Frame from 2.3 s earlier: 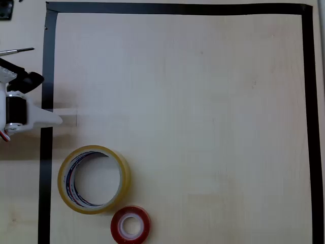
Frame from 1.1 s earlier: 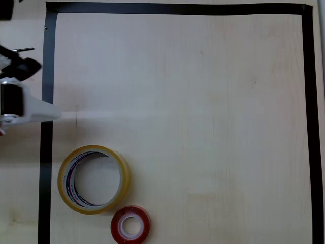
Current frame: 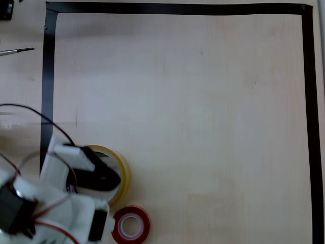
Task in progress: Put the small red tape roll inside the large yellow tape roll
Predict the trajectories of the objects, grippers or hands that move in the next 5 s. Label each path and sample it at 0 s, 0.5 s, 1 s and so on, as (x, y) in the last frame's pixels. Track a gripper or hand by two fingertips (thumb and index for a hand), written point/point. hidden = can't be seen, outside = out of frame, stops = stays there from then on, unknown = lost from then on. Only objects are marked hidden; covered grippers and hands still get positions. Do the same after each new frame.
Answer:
large yellow tape roll: (94, 179) (94, 179) (94, 179) (94, 179) (94, 179) (94, 179) (94, 179) (94, 179) (94, 179) (89, 174) (86, 170)
human hand: outside outside outside (86, 0)/(106, 0) (96, 0)/(118, 0) outside outside (88, 1)/(109, 4) (96, 1)/(118, 6) (101, 0)/(123, 2) outside
gripper: (108, 222)/(108, 222) (128, 231)/(128, 231) (147, 224)/(148, 225) (141, 235)/(153, 238) (141, 237)/(155, 241) (141, 237)/outside (143, 241)/outside outside outside outside (148, 214)/(148, 214)

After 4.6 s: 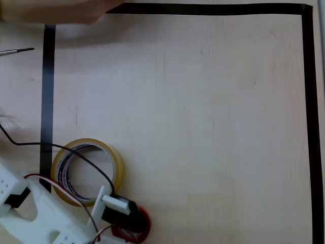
small red tape roll: (131, 225) hidden hidden (157, 126) stops
large yellow tape roll: (88, 172) (85, 169) (83, 166) stops
gripper: outside (151, 205)/(151, 205) (163, 165)/(163, 165) (171, 148)/(171, 148) (165, 125)/(178, 122) (136, 121)/(162, 118) (136, 115)/(166, 110) (127, 119)/(157, 115) (125, 120)/(156, 116) (124, 125)/(156, 121) (127, 133)/(159, 130)

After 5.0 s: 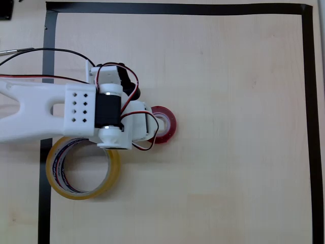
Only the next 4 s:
small red tape roll: (157, 125) (158, 125) (150, 129) (127, 143) (96, 159) (89, 169) (82, 169) (89, 168) (92, 168)
gripper: (127, 133)/(159, 130) (132, 133)/(161, 130) (134, 133)/(141, 132) (121, 130)/(129, 129) (78, 157)/(86, 158) (73, 166)/(81, 167) (66, 166)/(73, 167) (66, 165)/(86, 169) (46, 122)/(46, 122)

